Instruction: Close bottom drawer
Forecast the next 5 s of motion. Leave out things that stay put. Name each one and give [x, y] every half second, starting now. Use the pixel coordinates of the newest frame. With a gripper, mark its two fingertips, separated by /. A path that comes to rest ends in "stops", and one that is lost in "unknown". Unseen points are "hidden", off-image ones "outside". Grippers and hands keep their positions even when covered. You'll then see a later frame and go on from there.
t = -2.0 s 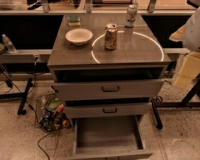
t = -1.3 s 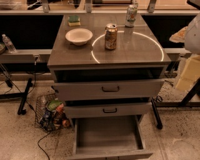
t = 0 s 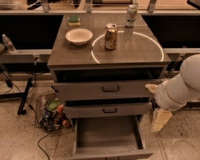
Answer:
white gripper with yellow fingers: [146, 86]/[155, 130] [144, 90]/[152, 134] [139, 104]/[145, 145] [132, 114]/[138, 153] [129, 120]/[133, 157] [126, 124]/[129, 159] [125, 125]/[128, 159] [125, 130]/[125, 159] [125, 133]/[125, 159] [124, 135]/[124, 159] [122, 134]/[122, 159]

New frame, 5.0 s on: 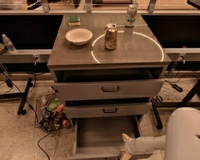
grey drawer with black handle: [108, 135] [108, 135] [108, 132] [107, 128] [107, 123] [107, 123] [107, 123] [107, 123] [107, 123] [107, 122] [107, 121]
white gripper with yellow fingers: [122, 134]/[122, 159] [120, 136]/[120, 157] [119, 136]/[119, 152] [119, 136]/[119, 146] [119, 136]/[119, 139] [120, 137]/[120, 141] [121, 142]/[121, 146] [122, 142]/[122, 145] [124, 139]/[125, 142] [126, 137]/[126, 140] [126, 135]/[127, 138]

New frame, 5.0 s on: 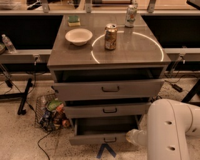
grey drawer with black handle: [107, 121] [106, 119] [106, 116] [106, 113] [106, 112] stops
white gripper with yellow fingers: [126, 135]/[127, 138] [125, 132]/[125, 135] [123, 130]/[123, 133] [121, 127]/[121, 130] [118, 123]/[118, 126] [117, 120]/[118, 123] [121, 119]/[121, 122] [127, 119]/[127, 122] [137, 118]/[136, 122] [144, 117]/[143, 122] [147, 117]/[147, 122]

